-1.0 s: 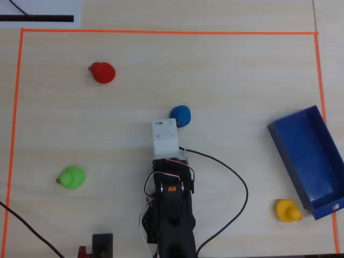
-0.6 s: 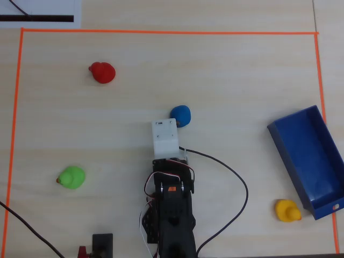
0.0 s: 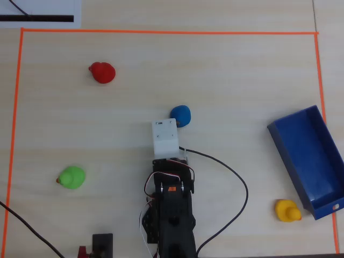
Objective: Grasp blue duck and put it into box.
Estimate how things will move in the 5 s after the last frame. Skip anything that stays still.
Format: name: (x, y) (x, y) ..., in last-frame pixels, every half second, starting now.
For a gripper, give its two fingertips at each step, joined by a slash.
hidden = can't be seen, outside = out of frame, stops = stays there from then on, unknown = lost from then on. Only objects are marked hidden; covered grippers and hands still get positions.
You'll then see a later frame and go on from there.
black robot gripper: (168, 164)/(172, 164) (168, 164)/(172, 164) (168, 163)/(173, 162) (172, 153)/(177, 153) (167, 116)/(186, 118) (169, 112)/(192, 116) (169, 114)/(193, 118) (174, 115)/(191, 118) (212, 109)/(224, 113) (266, 124)/(275, 133) (304, 148)/(309, 160)

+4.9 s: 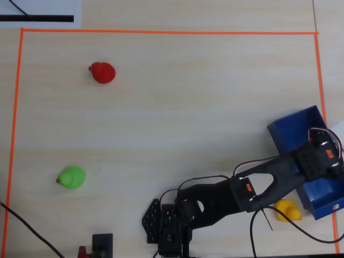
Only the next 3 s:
black robot gripper: (307, 150)/(312, 163) (290, 136)/(298, 149) (273, 122)/(284, 136) (223, 134)/(232, 142) (166, 161)/(170, 161) (167, 165)/(172, 164) (168, 165)/(172, 164)

